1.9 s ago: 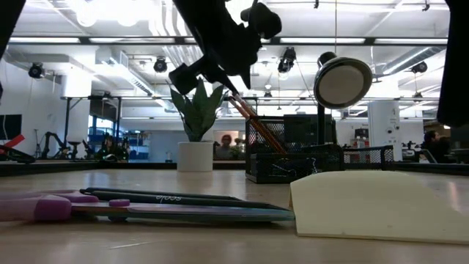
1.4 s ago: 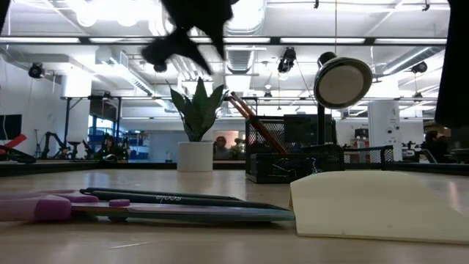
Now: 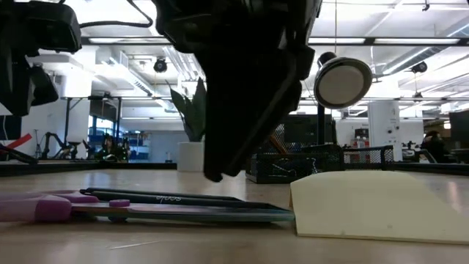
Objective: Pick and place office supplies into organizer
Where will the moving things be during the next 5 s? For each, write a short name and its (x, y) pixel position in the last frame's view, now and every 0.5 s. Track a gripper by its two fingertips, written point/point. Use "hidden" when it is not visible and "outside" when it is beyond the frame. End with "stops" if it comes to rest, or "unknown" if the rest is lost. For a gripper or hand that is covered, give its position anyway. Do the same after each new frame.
black pen: (165, 194) (166, 194) (166, 194) (166, 194) (170, 195) (171, 196) (171, 196) (171, 193) (171, 184) stops
purple-handled scissors: (121, 210) (120, 210) (118, 210) (118, 210) (113, 212) stops
robot's left gripper: (20, 112)/(6, 94) (25, 118)/(10, 102) (28, 114)/(12, 96) (34, 114)/(20, 98) (37, 110)/(23, 91) (40, 111)/(26, 93) (40, 112)/(26, 94) (43, 112)/(29, 95) (73, 100)/(54, 87) (115, 164)/(91, 168) (121, 176)/(103, 181)
robot's right gripper: (212, 176)/(228, 175) (203, 216)/(216, 211) (215, 194)/(225, 191) (222, 174)/(236, 172) (209, 214)/(225, 207) (220, 210)/(229, 207) (239, 207)/(248, 204) (246, 237)/(248, 236) (228, 244)/(229, 244) stops

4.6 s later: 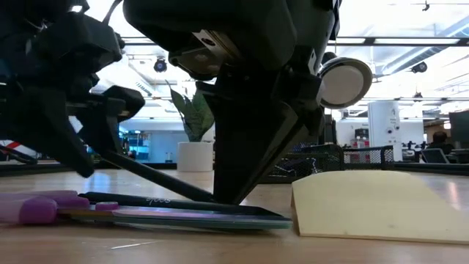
black pen: (171, 183) (171, 183) (168, 174) (176, 102) (221, 59) (253, 114) (267, 127) (273, 132) stops
robot's left gripper: (120, 166)/(96, 171) (119, 178)/(107, 181) (123, 165)/(119, 166) (142, 110)/(139, 110) (197, 54)/(195, 55) (228, 95)/(226, 96) (247, 104)/(241, 108) (199, 69)/(192, 69) (96, 103)/(89, 96) (78, 106)/(70, 96) (81, 105)/(72, 95)
robot's right gripper: (229, 245)/(230, 244) (230, 245)/(231, 245) (227, 225)/(228, 224) (264, 94)/(270, 94) (316, 41)/(324, 44) (329, 47)/(339, 50) (356, 69)/(364, 70) (348, 102)/(355, 102) (264, 185)/(272, 185) (177, 161)/(195, 165) (133, 178)/(161, 182)

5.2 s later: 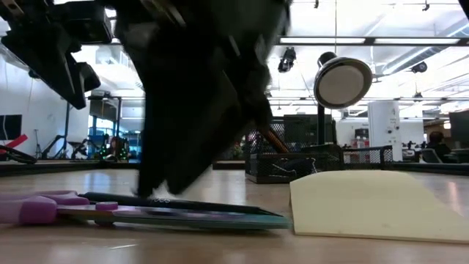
black pen with white logo: (181, 205) (193, 202) (189, 193) (171, 176) (173, 100) (207, 80) (248, 78) (260, 98) (266, 97) (267, 95) (269, 96)
robot's left gripper: (81, 105)/(72, 95) (82, 105)/(73, 96) (86, 103)/(77, 93) (92, 98)/(84, 87) (107, 86)/(100, 78) (132, 17)/(126, 1) (139, 23)/(131, 11) (146, 8)/outside outside (212, 57)/(212, 47) (228, 76)/(228, 70)
robot's right gripper: (142, 192)/(168, 193) (170, 231)/(188, 225) (191, 228)/(193, 227) (165, 182)/(167, 182) (153, 115)/(155, 116) (232, 30)/(234, 31) (245, 78)/(247, 78) (256, 94)/(258, 94) (261, 94)/(263, 94) (262, 92)/(264, 91) (269, 100)/(270, 98)

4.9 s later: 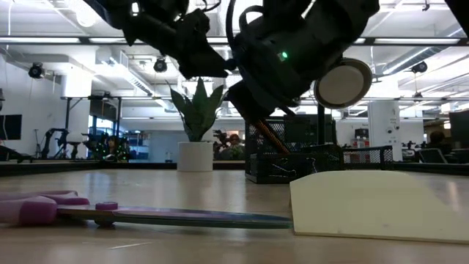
black pen with white logo: (270, 95) (266, 98) (262, 99) (262, 100) (262, 102) (263, 105) (263, 105) (263, 105) (264, 107) (263, 109) (262, 111)
robot's left gripper: (226, 72)/(227, 66) (236, 81)/(234, 74) (245, 85)/(241, 75) (246, 89)/(244, 85) (249, 85)/(248, 84) (250, 86)/(248, 79) (249, 85)/(248, 84) (249, 87)/(249, 86) (248, 85)/(248, 84) (246, 70)/(245, 70) (248, 85)/(248, 85)
robot's right gripper: (268, 98)/(269, 97) (263, 100)/(265, 98) (263, 100)/(264, 99) (261, 101)/(263, 100) (262, 103)/(264, 101) (263, 107)/(265, 105) (263, 107)/(265, 106) (263, 113)/(269, 109) (267, 41)/(280, 40) (442, 28)/(461, 33) (391, 50)/(405, 53)

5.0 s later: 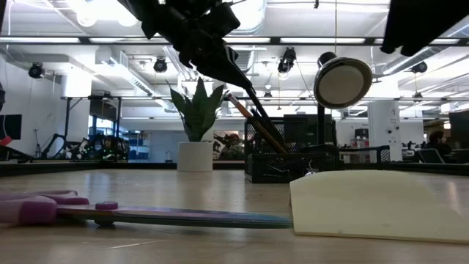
black pen with white logo: (262, 111) (268, 128) (272, 134) stops
purple-handled scissors: (111, 213) (111, 213) (111, 213) (111, 213) (111, 213) (111, 213) (111, 213) (115, 213) (109, 208) (97, 199) (106, 197)
yellow sticky note pad: (376, 206) (376, 206) (376, 206) (376, 206) (376, 206) (376, 206) (376, 206) (376, 206) (362, 201) (335, 191) (335, 191)
robot's left gripper: (248, 85)/(248, 85) (252, 102)/(251, 103) (249, 91)/(246, 92) (245, 64)/(240, 63) (214, 32)/(206, 22) (81, 92)/(57, 74) (10, 120)/outside outside outside (21, 208)/outside (35, 186)/outside
robot's right gripper: (391, 50)/(405, 53) (381, 53)/(395, 56) (376, 58)/(390, 61) (372, 64)/(387, 67) (330, 58)/(344, 68) (167, 77)/(185, 92) outside/(39, 121) outside (37, 204)/(68, 197) (20, 159)/(49, 155) (44, 183)/(56, 171)

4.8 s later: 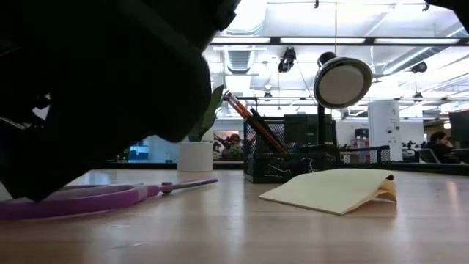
purple-handled scissors: (103, 197) (111, 196) (120, 196) (128, 194) (136, 161) (173, 0) (239, 16) (249, 70) (256, 98) (247, 69) (257, 95)
black mesh desk organizer: (305, 152) (305, 152) (305, 152) (305, 152) (305, 152) (305, 152) (305, 152) (305, 152) (303, 152) (303, 152) (315, 152)
robot's left gripper: (28, 209)/outside (55, 174)/(20, 164) (67, 165)/(36, 154) (64, 165)/(31, 153) (52, 136)/(24, 125) (70, 88)/(49, 71) (72, 68)/(49, 50) (68, 75)/(42, 61) (62, 86)/(35, 74) (62, 84)/(35, 72) (61, 87)/(34, 76)
robot's right gripper: (31, 189)/(47, 175) (73, 202)/(78, 189) (85, 215)/(88, 207) (104, 222)/(107, 217) (77, 159)/(85, 158) outside (225, 1)/(230, 1) (236, 53)/(241, 52) (242, 78)/(247, 77) (232, 52)/(237, 50) (238, 78)/(243, 76)

